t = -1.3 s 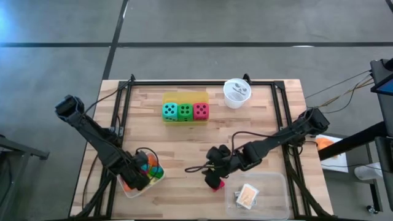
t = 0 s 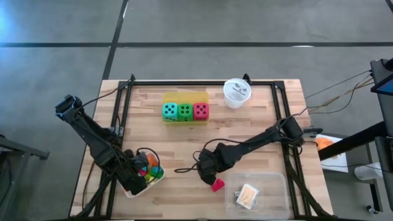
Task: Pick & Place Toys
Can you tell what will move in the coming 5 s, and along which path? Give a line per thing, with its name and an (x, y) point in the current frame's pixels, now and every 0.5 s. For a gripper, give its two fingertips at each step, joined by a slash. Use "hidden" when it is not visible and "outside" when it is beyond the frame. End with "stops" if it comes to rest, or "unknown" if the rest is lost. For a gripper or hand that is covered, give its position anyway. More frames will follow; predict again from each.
robot's left gripper: (139, 170)/(145, 183) (140, 169)/(145, 183) (139, 169)/(146, 182) (140, 168)/(147, 181) (147, 162)/(152, 175) (165, 161)/(167, 177) (173, 155)/(174, 171) (170, 158)/(174, 174) (167, 154)/(173, 175) (174, 158)/(177, 176) (176, 162)/(178, 176)
robot's right gripper: (209, 168)/(213, 160) (210, 167)/(215, 160) (212, 166)/(215, 162) (212, 166)/(214, 162) (202, 169)/(204, 165) (191, 173)/(193, 168) (180, 177)/(181, 172) (172, 174)/(173, 168) (174, 166)/(175, 160) (173, 171)/(173, 164) (170, 172)/(171, 165)

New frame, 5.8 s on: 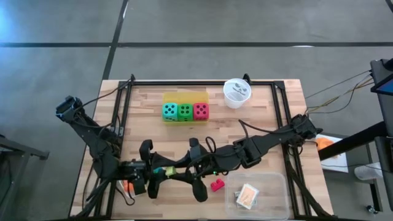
light green toy block: (170, 171) (170, 171) (170, 172) (169, 172) (169, 171) (165, 168) (158, 170) (146, 175) hidden hidden hidden
robot's left gripper: (177, 166)/(178, 174) (177, 164)/(178, 179) (177, 167)/(178, 180) (177, 170)/(178, 177) (178, 167)/(178, 175) (175, 162)/(176, 171) (163, 166)/(164, 173) (148, 172)/(148, 178) (141, 175)/(142, 180) (135, 169)/(139, 173) (135, 170)/(138, 175)
robot's right gripper: (170, 174)/(170, 166) (170, 173)/(170, 166) (170, 173)/(170, 167) (169, 175)/(170, 168) (170, 180)/(171, 164) (179, 177)/(181, 161) (201, 178)/(201, 163) (206, 188)/(205, 173) (209, 187)/(208, 173) (211, 184)/(210, 170) (213, 185)/(212, 171)

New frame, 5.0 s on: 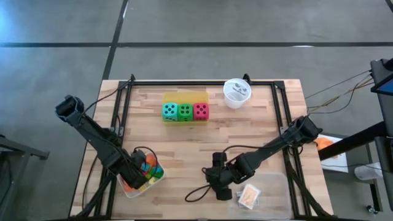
robot's left gripper: (135, 170)/(138, 175) (136, 171)/(139, 175) (136, 170)/(139, 176) (135, 168)/(140, 178) (132, 170)/(138, 179) (134, 164)/(139, 173) (136, 162)/(141, 171) (137, 161)/(140, 171) (138, 160)/(141, 170) (147, 152)/(151, 161) (151, 152)/(155, 161)
robot's right gripper: (213, 185)/(212, 171) (216, 185)/(215, 171) (218, 184)/(216, 170) (213, 183)/(212, 169) (213, 181)/(212, 167) (215, 181)/(213, 168) (220, 189)/(216, 176) (217, 192)/(214, 179) (219, 191)/(216, 181) (218, 189)/(215, 183) (211, 186)/(210, 180)

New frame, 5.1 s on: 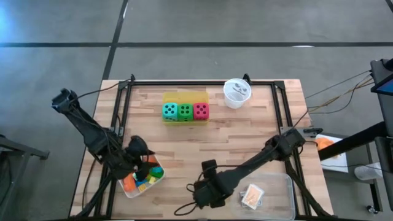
red toy block: hidden (184, 182) (180, 184) (176, 186) (172, 188) (172, 188) (171, 184) (161, 167) (145, 162) (140, 166) (143, 163)
robot's left gripper: (155, 154)/(158, 164) (176, 165)/(177, 179) (180, 168)/(182, 183) (181, 173)/(182, 189) (182, 180)/(182, 192) (181, 182)/(181, 192) (181, 181)/(181, 191) (167, 160)/(169, 167) (142, 161)/(145, 168) (134, 168)/(137, 174) (136, 169)/(139, 174)
robot's right gripper: (209, 184)/(208, 178) (184, 184)/(184, 176) (179, 184)/(179, 175) (174, 181)/(175, 172) (170, 187)/(170, 178) (169, 188)/(169, 179) (171, 187)/(173, 167) (191, 176)/(195, 158) (213, 171)/(218, 155) (228, 160)/(232, 145) (239, 150)/(243, 135)

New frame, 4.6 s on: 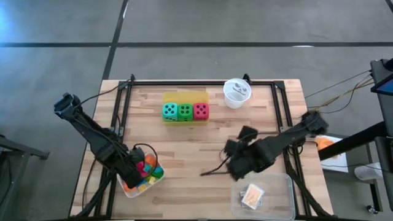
red toy block: (139, 166) (144, 163) hidden hidden (136, 182) (139, 182) stops
robot's left gripper: (134, 167)/(137, 173) (137, 169)/(140, 174) (138, 174)/(142, 178) (136, 175)/(141, 181) (132, 176)/(141, 184) (144, 153)/(151, 164) (151, 123)/(157, 131) (154, 127)/(154, 127) (149, 117)/(149, 118) (151, 123)/(151, 123) (151, 127)/(151, 128)
robot's right gripper: (230, 155)/(236, 140) (240, 149)/(245, 134) (243, 149)/(247, 135) (243, 149)/(246, 135) (243, 149)/(246, 135) (241, 147)/(245, 133) (243, 135)/(245, 129) (245, 135)/(245, 134) (247, 142)/(247, 141) (245, 133)/(245, 133) (244, 127)/(244, 127)

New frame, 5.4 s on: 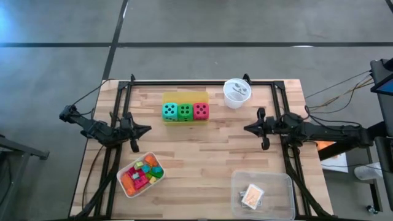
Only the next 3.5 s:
robot's left gripper: (151, 127)/(151, 128) (152, 140)/(152, 141) stops

